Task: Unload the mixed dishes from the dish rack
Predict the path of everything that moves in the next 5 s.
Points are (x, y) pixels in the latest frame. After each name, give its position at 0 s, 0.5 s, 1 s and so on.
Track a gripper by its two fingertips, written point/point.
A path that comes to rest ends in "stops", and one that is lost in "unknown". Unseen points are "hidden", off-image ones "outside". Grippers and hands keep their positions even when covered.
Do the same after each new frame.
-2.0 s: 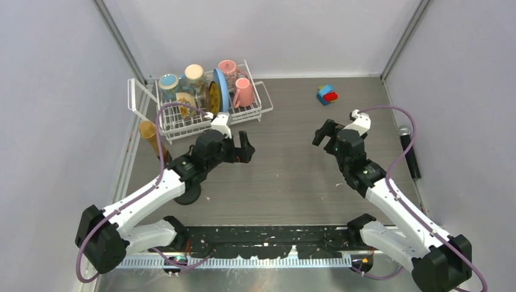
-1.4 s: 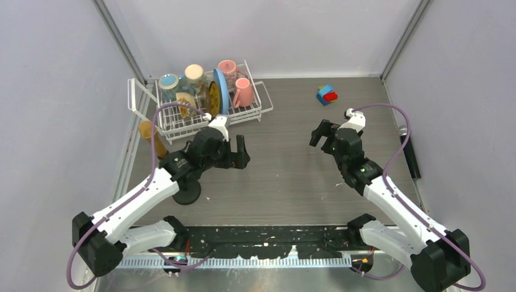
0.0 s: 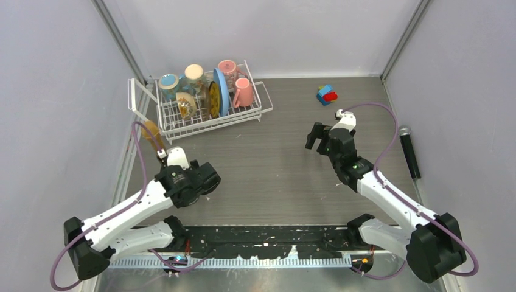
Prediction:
gold microphone on black stand: (169, 162) (170, 159) (166, 155) (153, 154) (136, 154) (120, 153) (116, 152) stops
robot's left gripper: (171, 192)/(193, 183) (168, 181)/(183, 172) (172, 173)/(180, 168) (159, 172)/(166, 166) (140, 170)/(145, 162) (125, 169)/(128, 161) (123, 165)/(126, 158) (123, 166)/(126, 158) (123, 171)/(129, 152) (128, 178)/(135, 153) (148, 190)/(157, 166)

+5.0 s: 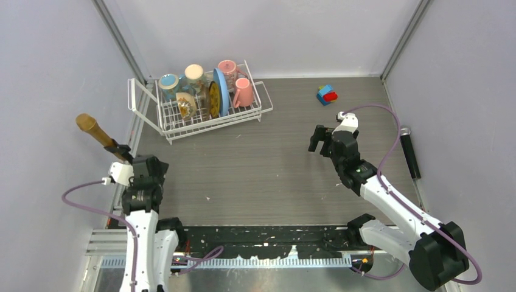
cream bowl: (186, 104) (186, 104) (186, 104) (186, 104) (186, 104) (187, 105) (187, 106) (185, 105) (189, 102) (195, 129) (195, 156)
robot's left gripper: (150, 191)/(159, 167) (191, 193)/(207, 176) (211, 144)/(236, 140) (176, 115)/(192, 102) (176, 111)/(188, 98) (183, 107)/(190, 99) (188, 100)/(190, 97) (191, 97)/(191, 95) (193, 89)/(194, 87) (213, 100)/(215, 100) (212, 162)/(215, 162)

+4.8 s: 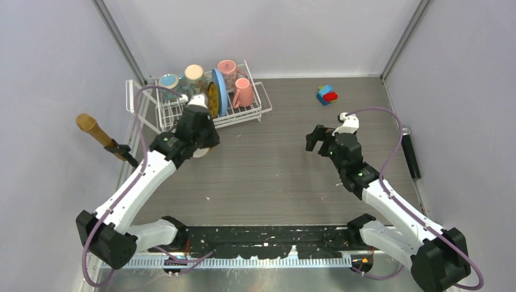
cream bowl: (198, 144) (191, 170) (190, 175) stops
robot's left gripper: (215, 137)/(218, 136) (204, 170)/(206, 169) (200, 176)/(202, 176) (199, 178)/(205, 176) (191, 171)/(215, 164) (182, 133)/(204, 122) (192, 100)/(207, 95) (198, 96)/(209, 92) (206, 94)/(209, 93) (208, 94)/(210, 94) (204, 86)/(206, 86)

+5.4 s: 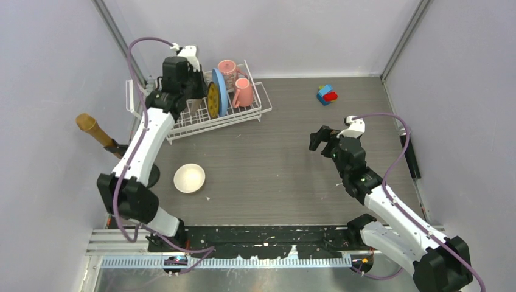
translucent brown plate: (196, 98) (229, 129) (262, 155) (268, 160) (269, 156) (288, 148) (333, 156) (369, 162) stops
robot's left gripper: (205, 87)/(207, 87) (241, 144)/(242, 146) (260, 167)/(259, 170) (265, 172)/(265, 174) (269, 161)/(264, 184) (261, 140)/(271, 167) (228, 133)/(253, 137) (208, 141)/(232, 138) (205, 142)/(229, 138) (201, 144)/(226, 139) (193, 127)/(217, 120)
robot's right gripper: (312, 135)/(334, 139) (314, 132)/(336, 140) (290, 133)/(310, 140) (277, 147)/(289, 153) (279, 154)/(279, 154) (310, 145)/(310, 145) (370, 160)/(370, 160) (385, 178)/(385, 179) (384, 175)/(385, 178) (381, 167)/(388, 188) (385, 158)/(393, 182)

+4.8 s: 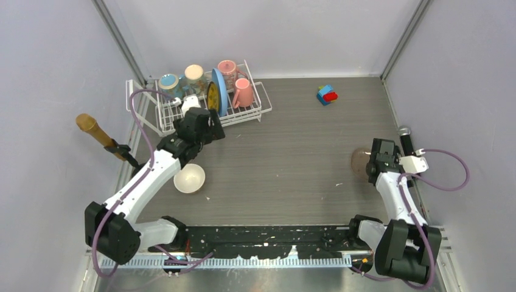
yellow patterned plate: (214, 99) (214, 99) (214, 99) (214, 99) (214, 99) (214, 99) (208, 89) (206, 91) (246, 115) (285, 140) (284, 146)
robot's left gripper: (195, 136)/(219, 129) (192, 111)/(214, 104) (202, 110)/(220, 104) (210, 101)/(219, 99) (217, 99)/(218, 99) (218, 99)/(219, 99) (213, 89)/(213, 89) (209, 97)/(210, 97) (251, 134)/(251, 135) (279, 161)/(279, 161) (279, 161)/(278, 162)
robot's right gripper: (382, 163)/(390, 186) (385, 155)/(392, 179) (379, 154)/(387, 178) (377, 153)/(385, 176) (377, 153)/(385, 176) (377, 153)/(385, 176) (376, 153)/(385, 176) (370, 151)/(380, 173) (338, 144)/(353, 160) (324, 132)/(340, 146) (311, 139)/(322, 152)

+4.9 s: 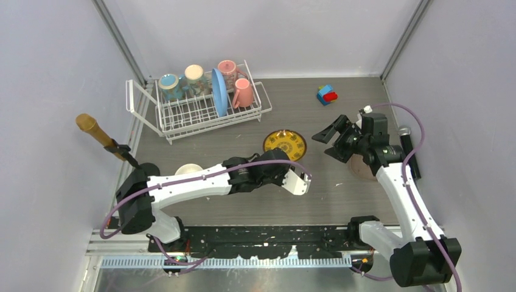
yellow patterned plate: (285, 146) (283, 144) (285, 141) (314, 143) (372, 155) (377, 161) stops
robot's left gripper: (278, 161)/(278, 162) (277, 160)/(277, 161) (280, 147)/(276, 170) (253, 113)/(268, 137) (232, 132)/(255, 138) (218, 140)/(242, 142) (216, 143)/(240, 145) (214, 143)/(238, 145) (209, 143)/(233, 142) (203, 118)/(225, 111) (215, 99)/(228, 93)
robot's right gripper: (313, 138)/(325, 151) (295, 147)/(303, 154) (295, 147)/(296, 148) (328, 137)/(329, 138) (380, 164)/(380, 165) (383, 171)/(384, 172) (379, 167)/(380, 174) (383, 161)/(387, 184) (381, 152)/(395, 174) (358, 143)/(378, 159) (351, 142)/(371, 157)

